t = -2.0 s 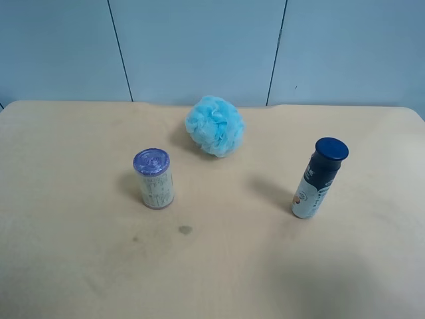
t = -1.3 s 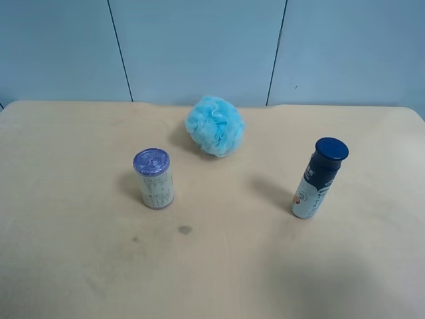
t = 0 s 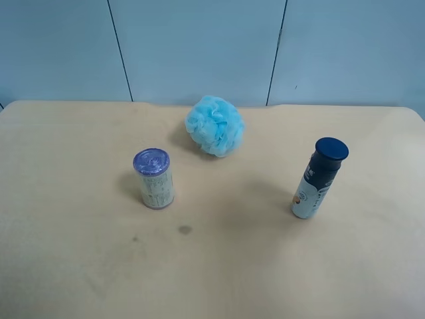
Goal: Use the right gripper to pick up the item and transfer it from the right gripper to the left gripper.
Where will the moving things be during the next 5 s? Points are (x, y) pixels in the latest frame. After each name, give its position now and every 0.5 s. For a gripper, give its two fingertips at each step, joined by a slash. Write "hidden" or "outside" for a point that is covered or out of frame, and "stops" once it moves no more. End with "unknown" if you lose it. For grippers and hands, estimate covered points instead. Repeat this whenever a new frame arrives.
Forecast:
blue and white drink bottle: (319, 179) (319, 179) (319, 179) (319, 179) (318, 179) (318, 179) (321, 174) (300, 153) (244, 149) (187, 125) (154, 112)
right gripper: outside (313, 136)/(373, 114) (305, 164)/(357, 139) (311, 191)/(357, 160) (311, 187)/(345, 163) (316, 178)/(334, 165) (319, 172)/(337, 159) (301, 146)/(325, 136) (252, 140)/(276, 129) (196, 109)/(228, 103) (167, 89)/(201, 88)

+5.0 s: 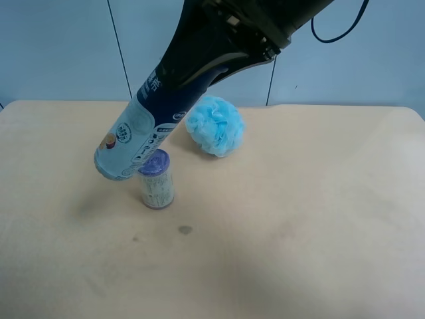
blue and white drink bottle: (154, 112) (127, 112) (119, 105) (118, 103) (120, 104) (121, 106) stops
left gripper: outside (25, 217)/(11, 132) (96, 198)/(84, 124) (131, 175)/(108, 114) (132, 156)/(114, 121) (131, 158)/(113, 123) stops
right gripper: (167, 89)/(201, 88) (137, 88)/(174, 90) (127, 78)/(166, 82) (125, 74)/(165, 78) (124, 73)/(164, 78) (116, 78)/(188, 81) (126, 90)/(200, 90) (159, 78)/(228, 75) outside outside outside

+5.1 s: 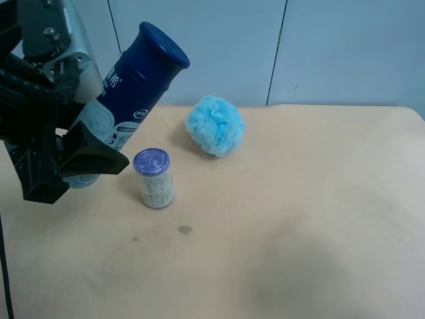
blue and white drink bottle: (120, 109) (120, 109) (120, 109) (113, 107) (58, 103) (34, 112) (54, 138) (73, 161) (82, 174) stops
left gripper: (129, 161)/(112, 126) (129, 161)/(112, 126) (129, 161)/(112, 126) (123, 160)/(103, 126) (70, 142)/(43, 118) (46, 139)/(19, 121) (65, 163)/(39, 147) (83, 181)/(58, 167) (94, 174)/(50, 167) (52, 114)/(0, 106) outside

